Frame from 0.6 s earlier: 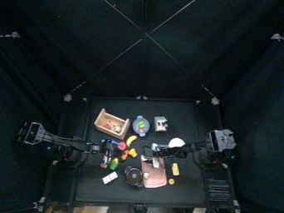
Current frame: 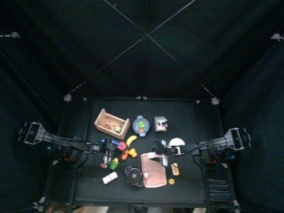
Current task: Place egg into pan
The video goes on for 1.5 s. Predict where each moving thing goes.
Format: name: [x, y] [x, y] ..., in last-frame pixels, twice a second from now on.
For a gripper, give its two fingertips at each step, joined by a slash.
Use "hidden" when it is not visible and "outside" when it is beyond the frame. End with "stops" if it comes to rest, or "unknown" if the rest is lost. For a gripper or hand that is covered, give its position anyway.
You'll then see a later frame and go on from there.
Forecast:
white toy egg: [152, 156] [168, 145] [172, 144] [172, 145]
robot's right gripper: [151, 159]/[150, 151] [166, 150]/[167, 142] [170, 148]/[172, 141] [170, 149]/[173, 142]

